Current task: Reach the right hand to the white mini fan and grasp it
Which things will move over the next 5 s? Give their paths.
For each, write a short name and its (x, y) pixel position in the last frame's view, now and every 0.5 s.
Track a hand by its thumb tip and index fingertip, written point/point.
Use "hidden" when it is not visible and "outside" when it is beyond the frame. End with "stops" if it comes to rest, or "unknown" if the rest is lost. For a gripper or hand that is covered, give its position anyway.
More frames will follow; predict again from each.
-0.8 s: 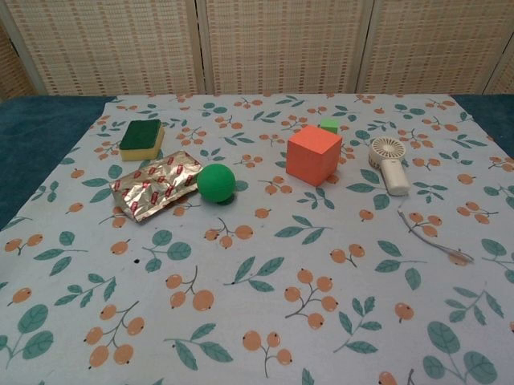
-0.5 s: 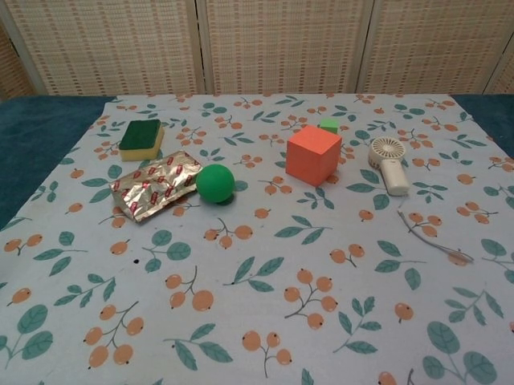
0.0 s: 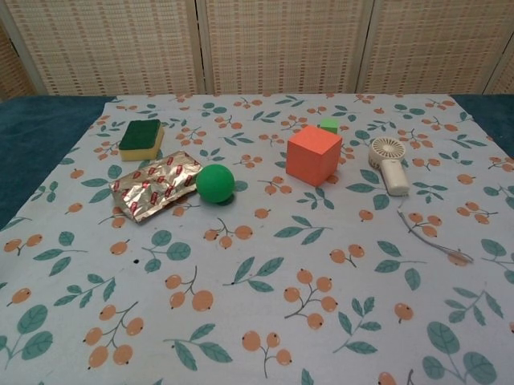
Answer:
five-fingered robot hand: outside (504, 158)/(463, 136) (457, 172)/(427, 158) (441, 176)/(414, 161) (433, 172)/(406, 158) (426, 173)/(400, 159) (424, 174)/(398, 160) (421, 174)/(396, 160) (417, 174)/(392, 160) stops

